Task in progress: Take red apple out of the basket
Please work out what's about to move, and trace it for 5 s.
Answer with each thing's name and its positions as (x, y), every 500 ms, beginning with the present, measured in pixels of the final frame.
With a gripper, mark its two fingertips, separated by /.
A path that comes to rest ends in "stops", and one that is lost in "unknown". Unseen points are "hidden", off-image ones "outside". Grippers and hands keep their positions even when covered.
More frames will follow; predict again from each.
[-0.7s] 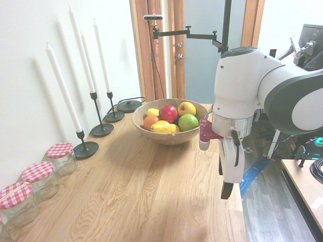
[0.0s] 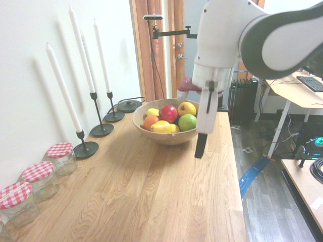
red apple: (168, 114) (168, 114) (168, 114) (167, 113) (166, 113) (166, 112) (157, 115) (144, 121) (135, 131) (145, 158) (154, 185)
gripper: (201, 138)/(199, 154) (185, 100)/(178, 109) (172, 97)/(163, 104) (168, 108)/(158, 115) (170, 111)/(160, 117) (168, 111)/(160, 117) (164, 103)/(156, 108) (146, 94)/(137, 100) (135, 131)/(126, 144) (144, 164)/(136, 182) (155, 180)/(149, 199)

